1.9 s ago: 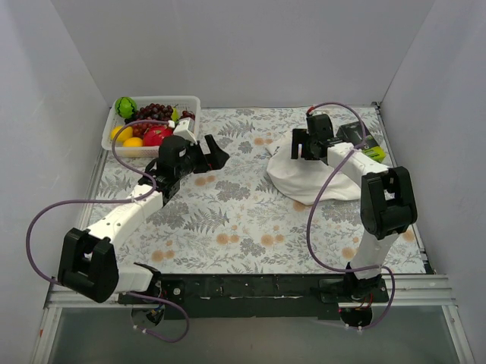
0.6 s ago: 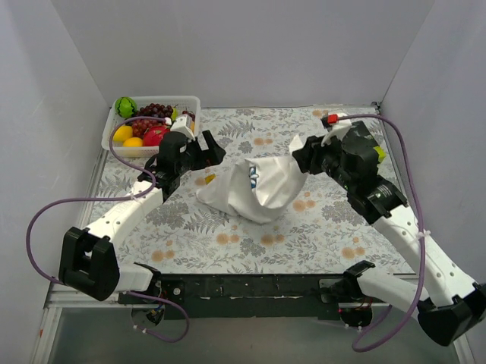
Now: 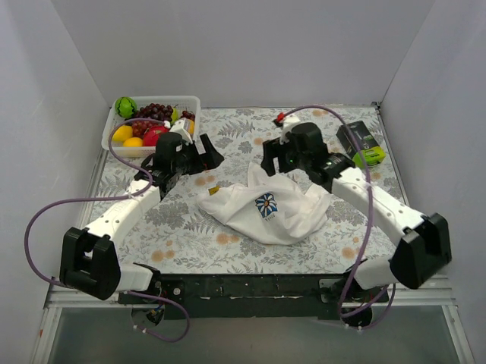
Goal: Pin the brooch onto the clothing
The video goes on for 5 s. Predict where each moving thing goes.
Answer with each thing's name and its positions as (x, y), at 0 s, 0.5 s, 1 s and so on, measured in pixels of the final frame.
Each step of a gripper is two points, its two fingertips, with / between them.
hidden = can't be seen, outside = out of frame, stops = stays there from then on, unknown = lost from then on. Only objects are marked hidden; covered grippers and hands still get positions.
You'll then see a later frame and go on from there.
white T-shirt with daisy print: (267, 207) (267, 207) (267, 207) (267, 207) (266, 208) (270, 181) (273, 148) (251, 216) (254, 226) stops
robot's left gripper: (200, 163)/(222, 157) (186, 166)/(203, 154) (185, 167)/(202, 155) (185, 167)/(202, 156) (185, 167)/(202, 156) (185, 168)/(202, 157) (183, 168)/(201, 156) (182, 169)/(199, 158) (186, 168)/(203, 157) stops
robot's right gripper: (261, 165)/(280, 157) (226, 203)/(236, 192) (237, 162)/(237, 162) (235, 175)/(247, 161) (237, 202)/(246, 189) (244, 172)/(244, 172) (248, 107)/(248, 107) (246, 251)/(246, 233) (254, 179)/(271, 159) (262, 144)/(281, 138) (259, 144)/(272, 144)

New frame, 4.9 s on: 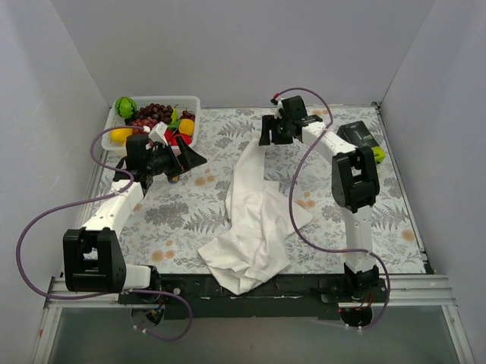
white T-shirt with daisy print: (254, 226) (254, 226) (254, 226) (254, 226) (262, 214) (265, 215) (265, 197) (264, 171) (263, 179) stops
robot's left gripper: (190, 168)/(206, 160) (190, 168)/(206, 159) (190, 167)/(206, 159) (190, 167)/(206, 159) (192, 168)/(208, 159) (214, 171)/(234, 165) (212, 165)/(233, 160) (206, 160)/(228, 155) (209, 162)/(230, 157) (210, 177)/(230, 171) (221, 191)/(243, 190)
robot's right gripper: (259, 144)/(273, 143) (257, 147)/(271, 147) (255, 148)/(260, 148) (258, 149)/(258, 149) (290, 100)/(290, 100) (312, 192)/(312, 192) (278, 90)/(278, 90) (277, 62)/(277, 62) (272, 162)/(272, 162) (244, 228)/(252, 220) (248, 183)/(265, 172)

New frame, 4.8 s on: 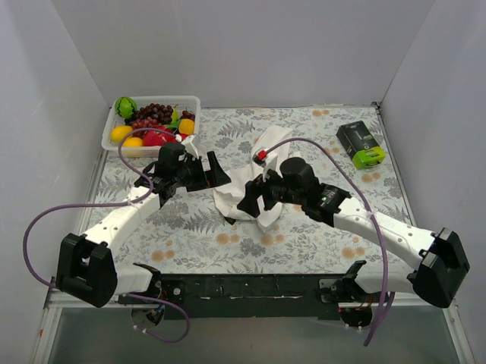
white T-shirt with daisy print: (264, 180) (264, 180) (264, 180) (264, 180) (264, 182) (264, 185) (264, 185) (264, 185) (265, 184) (269, 179) (283, 148)
robot's left gripper: (210, 184)/(231, 180) (240, 210)/(265, 214) (250, 221)/(273, 227) (265, 221)/(267, 221) (257, 215)/(258, 215) (237, 230)/(239, 230) (239, 229)/(240, 229) (240, 226)/(242, 227) (239, 221)/(240, 221) (243, 190)/(244, 190) (242, 117)/(244, 117)
robot's right gripper: (237, 205)/(252, 191) (287, 167)/(307, 164) (300, 169)/(320, 169) (299, 173)/(319, 173) (293, 165)/(312, 165) (289, 150)/(307, 152) (290, 142)/(304, 144) (293, 146)/(303, 147) (294, 144)/(294, 144) (302, 106)/(302, 106) (324, 73)/(324, 73)

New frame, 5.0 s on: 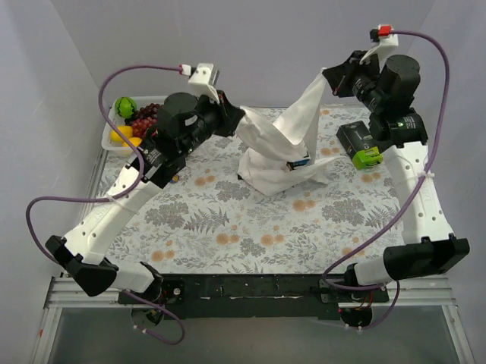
white T-shirt with daisy print: (284, 146) (285, 121) (261, 136) (269, 145) (283, 139) (266, 110) (275, 165) (279, 163) (272, 102) (271, 98) (271, 145)
robot's left gripper: (242, 110)/(243, 110) (216, 37)/(218, 37) (158, 40)/(160, 41) (171, 41)/(173, 42) (211, 42)/(213, 42) (155, 36)/(157, 37) (169, 41)/(170, 42) (211, 45)/(213, 45) (198, 14)/(200, 13) (189, 40)/(191, 40) (192, 140)/(194, 139)
robot's right gripper: (326, 69)/(326, 69) (375, 4)/(375, 4) (404, 31)/(404, 31) (406, 27)/(406, 27) (371, 17)/(371, 17) (416, 28)/(416, 28) (423, 35)/(423, 35) (374, 34)/(374, 34) (368, 4)/(368, 4) (369, 49)/(369, 49) (350, 147)/(350, 147)

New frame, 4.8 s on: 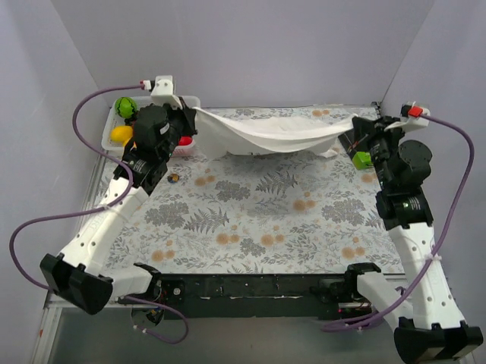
white T-shirt with daisy print: (272, 135) (270, 161) (268, 179) (265, 195) (263, 203) (263, 203) (263, 203) (263, 203) (267, 204) (270, 206) (270, 207)
robot's left gripper: (192, 109)/(193, 109) (195, 177)/(196, 176) (196, 208)/(197, 208) (195, 231)/(196, 230) (181, 228)/(203, 225) (198, 203)/(221, 198) (209, 209)/(234, 206) (208, 215)/(233, 211) (217, 221)/(242, 218) (218, 225)/(244, 223) (215, 189)/(240, 183)
robot's right gripper: (357, 116)/(357, 116) (340, 187)/(340, 187) (335, 224)/(335, 224) (332, 247)/(332, 247) (322, 234)/(344, 239) (312, 216)/(332, 221) (294, 221)/(316, 220) (297, 221)/(320, 220) (305, 214)/(329, 217) (312, 220)/(337, 222) (307, 204)/(330, 206)

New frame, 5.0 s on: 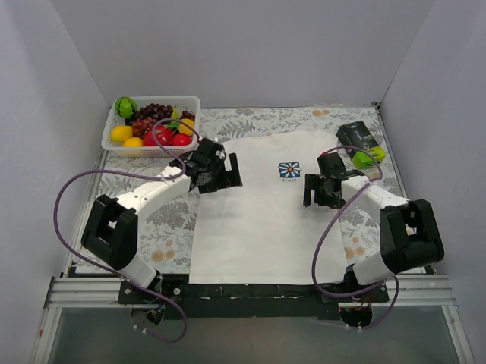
robot's left gripper: (215, 189)/(240, 183) (178, 173)/(198, 159) (193, 155)/(215, 146) (216, 144)/(238, 141) (212, 147)/(230, 147) (215, 154)/(221, 154) (205, 158)/(210, 157) (198, 145)/(219, 142) (221, 141)/(244, 139) (228, 150)/(250, 148) (233, 147)/(256, 145)
robot's right gripper: (307, 204)/(330, 206) (305, 197)/(328, 199) (300, 187)/(324, 188) (298, 207)/(320, 207) (299, 212)/(321, 214) (300, 217)/(323, 220) (300, 218)/(323, 220) (299, 193)/(323, 194) (285, 170)/(307, 170) (289, 153)/(310, 156) (299, 144)/(319, 149)

